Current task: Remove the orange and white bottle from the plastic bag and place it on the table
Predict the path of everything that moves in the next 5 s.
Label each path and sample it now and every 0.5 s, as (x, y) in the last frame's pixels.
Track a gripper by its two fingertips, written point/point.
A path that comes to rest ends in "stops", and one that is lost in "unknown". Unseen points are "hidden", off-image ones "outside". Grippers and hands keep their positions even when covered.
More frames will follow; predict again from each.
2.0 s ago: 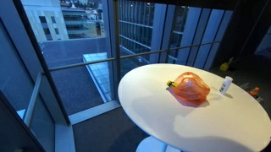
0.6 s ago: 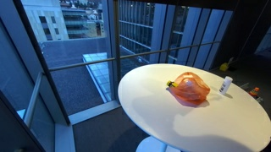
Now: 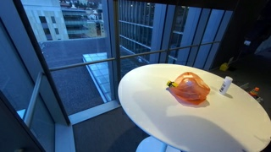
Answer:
gripper: (254, 50)/(245, 52) (241, 56)/(229, 57) (235, 61)/(222, 62) (235, 62)/(221, 63) (233, 68)/(220, 69) (226, 74)/(213, 75) (217, 75)/(205, 77) (211, 76)/(199, 78) (206, 77)/(195, 80) (202, 78)/(191, 81) (197, 80)/(186, 82)

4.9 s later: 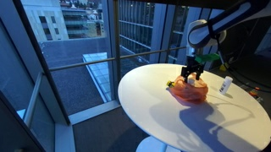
orange and white bottle: (189, 87) (189, 87) (189, 87) (189, 87) (189, 87) (189, 87) (190, 87) (190, 83) (195, 75) (201, 66) (210, 65)
gripper: (197, 80)/(187, 82) (196, 79)/(185, 82) (197, 78)/(186, 80) (197, 77)/(186, 79) (197, 78)/(186, 80) (198, 79)/(187, 82) (195, 81)/(190, 83) (195, 78)/(190, 79) (197, 68)/(191, 69) (204, 59)/(198, 60) (217, 59)/(211, 60)

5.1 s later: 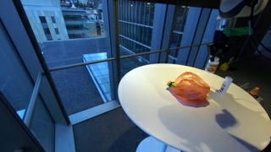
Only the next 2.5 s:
orange and white bottle: (212, 65) (215, 75) (213, 84) (212, 85) stops
gripper: (219, 60)/(212, 61) (221, 71)/(215, 71) (219, 80)/(213, 80) (220, 80)/(210, 80) (219, 72)/(207, 72) (221, 62)/(209, 64)

